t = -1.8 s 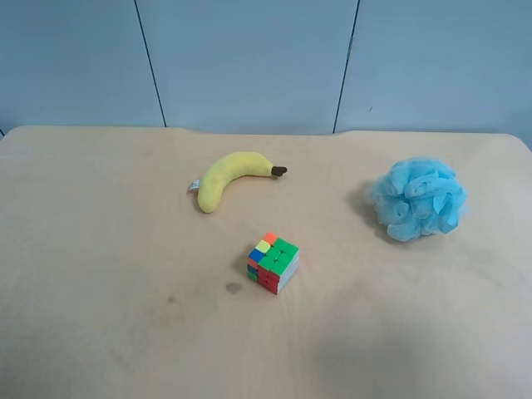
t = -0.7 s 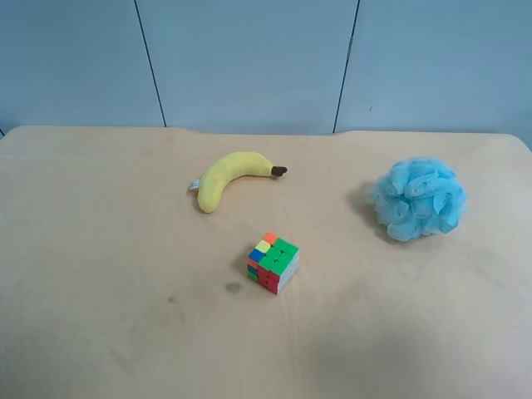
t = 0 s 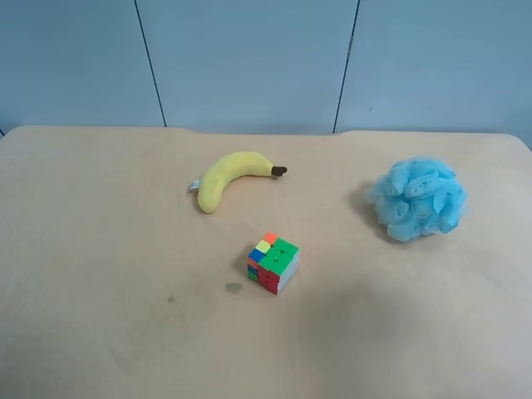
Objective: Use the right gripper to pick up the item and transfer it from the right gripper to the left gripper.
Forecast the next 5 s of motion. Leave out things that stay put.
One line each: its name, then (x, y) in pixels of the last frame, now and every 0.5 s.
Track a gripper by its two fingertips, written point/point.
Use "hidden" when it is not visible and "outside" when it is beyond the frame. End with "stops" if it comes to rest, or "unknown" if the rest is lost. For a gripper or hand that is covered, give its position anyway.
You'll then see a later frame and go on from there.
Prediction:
blue mesh bath sponge: (418, 199) (418, 199) (418, 199) (418, 199) (418, 199) (417, 199) (413, 200) (408, 199) (406, 199) (403, 194) (366, 156)
right gripper: outside outside (438, 178)/(460, 136) (433, 169)/(445, 134) (424, 171)/(431, 139) (398, 182)/(403, 155) (383, 193)/(387, 170) (386, 196)/(382, 182) (384, 189)/(380, 181) (383, 178)/(380, 174) (351, 145)/(350, 141)

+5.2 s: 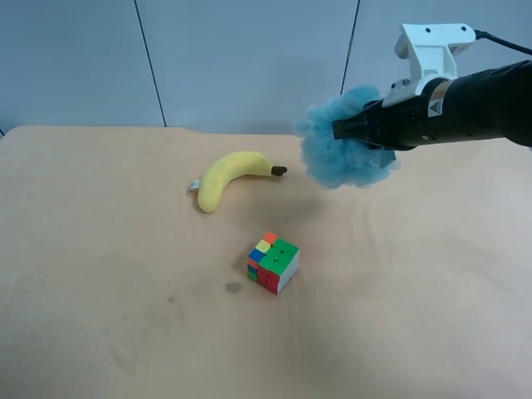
blue mesh bath sponge: (348, 138) (277, 121) (205, 104) (161, 89) stops
left gripper: outside outside outside outside outside outside outside (51, 74)/(30, 87) (62, 23)/(35, 62) (81, 8)/(56, 54) (89, 15)/(68, 61)
right gripper: (335, 131)/(336, 126) (275, 114)/(278, 110) (216, 96)/(221, 93) (179, 80)/(185, 78) stops

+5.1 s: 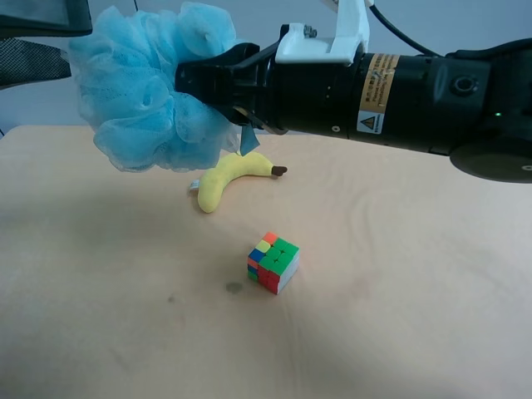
blue mesh bath sponge: (157, 88) (153, 79) (150, 71) (154, 70) (158, 69) (161, 71) (164, 67) (162, 59) (160, 59) (156, 62) (150, 65)
left gripper: (90, 17)/(70, 63) (134, 40)/(105, 74) (178, 63)/(140, 83) (193, 68)/(160, 81) (184, 70)/(164, 77) (182, 75)/(168, 78) (180, 70)/(168, 74) (176, 56)/(164, 62) (173, 57)/(162, 63) (168, 62)/(157, 66) (158, 69)/(149, 68)
right gripper: (175, 79)/(182, 77) (171, 66)/(178, 66) (167, 53)/(174, 55) (170, 52)/(177, 54) (175, 52)/(181, 55) (178, 58)/(185, 60) (179, 52)/(186, 56) (175, 38)/(188, 58) (171, 38)/(190, 63) (157, 32)/(187, 67) (122, 10)/(178, 65)

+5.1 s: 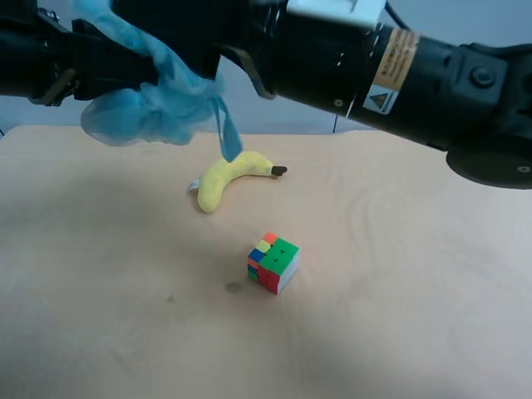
blue mesh bath sponge: (148, 66) (140, 61) (139, 60) (134, 56) (124, 56) (127, 76) (131, 95) (144, 122) (157, 151) (149, 179) (84, 197)
left gripper: (155, 71)/(147, 69) (144, 64)/(137, 62) (142, 61)/(136, 60) (136, 53)/(130, 52) (125, 49)/(118, 49) (131, 74)/(125, 72) (137, 99)/(133, 95) (153, 128)/(149, 124) (165, 135)/(156, 125) (173, 132)/(158, 113) (174, 132)/(157, 110)
right gripper: (113, 5)/(176, 65) (117, 0)/(182, 48) (114, 0)/(188, 42) (180, 0)/(243, 0) outside outside (480, 166)/(530, 145) outside outside outside outside

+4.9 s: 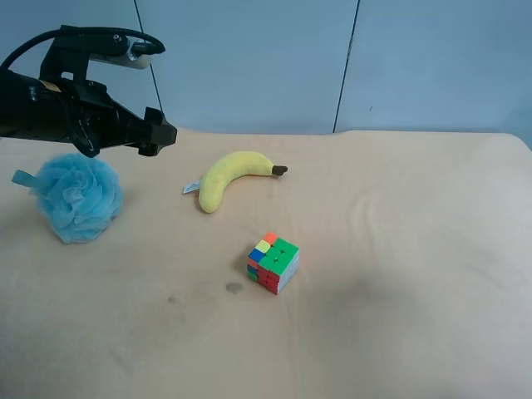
blue mesh bath sponge: (78, 197) (114, 199) stops
left gripper: (175, 136)/(160, 114) (167, 117)/(144, 88) outside outside outside outside outside outside outside outside outside

